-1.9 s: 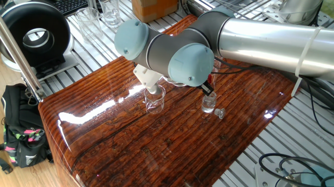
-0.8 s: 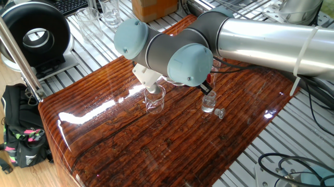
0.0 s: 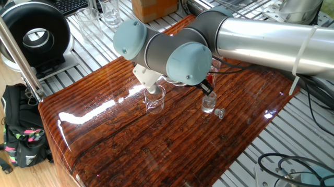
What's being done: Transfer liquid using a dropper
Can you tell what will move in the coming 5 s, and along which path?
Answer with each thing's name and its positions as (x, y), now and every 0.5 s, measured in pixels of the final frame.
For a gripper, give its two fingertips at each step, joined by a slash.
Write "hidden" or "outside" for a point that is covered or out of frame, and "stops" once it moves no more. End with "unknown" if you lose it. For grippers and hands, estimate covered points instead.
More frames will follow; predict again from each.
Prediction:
glass dropper with red bulb: (209, 92) (209, 93) (209, 93) (209, 93) (210, 91) (210, 90) (212, 87) (216, 77) (218, 72) stops
gripper: (211, 90)/(206, 85) (210, 91)/(207, 87) (210, 90)/(208, 88) (209, 89)/(209, 89) (210, 88)/(209, 88) (211, 85)/(211, 84) (212, 79)/(212, 79) (216, 73)/(215, 73) (220, 66)/(219, 66) (219, 64)/(218, 64) (219, 63)/(219, 63)

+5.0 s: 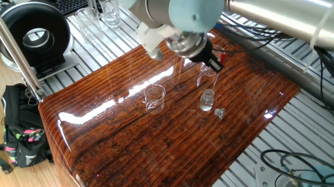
glass dropper with red bulb: (218, 72) (221, 64) (224, 60) (225, 60) (225, 60) (218, 65) (211, 71) (211, 71) (209, 72) (208, 72) (188, 75)
gripper: (218, 69)/(217, 69) (220, 65)/(220, 64) (218, 64)/(218, 63) (220, 62)/(220, 62) (222, 59)/(221, 59) (227, 54)/(227, 54) (221, 58)/(221, 58) (213, 67)/(212, 67) (211, 68)/(210, 68) (209, 69)/(209, 68) (204, 69)/(204, 69)

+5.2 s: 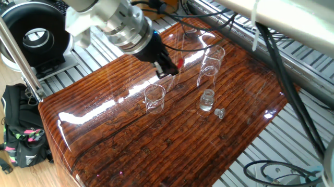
glass dropper with red bulb: (174, 76) (174, 76) (161, 76) (158, 80) (159, 85) (159, 85) (159, 85) (157, 92) (157, 95) stops
gripper: (169, 73)/(169, 73) (162, 72)/(162, 71) (159, 71)/(159, 71) (159, 74)/(159, 73) (160, 80)/(160, 80) (161, 88)/(161, 87) (160, 90)/(160, 89) (158, 91)/(158, 91) (158, 92)/(158, 91) stops

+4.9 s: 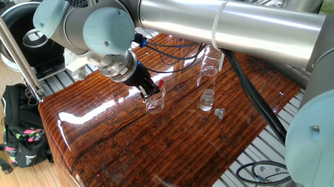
gripper: (157, 92)/(157, 91) (157, 92)/(156, 89) (156, 93)/(155, 89) (156, 93)/(154, 88) (156, 93)/(154, 87) (157, 92)/(154, 84) (160, 92)/(157, 78) (168, 90)/(166, 76) (168, 90)/(169, 78) (166, 93)/(168, 83) (166, 95)/(169, 86)

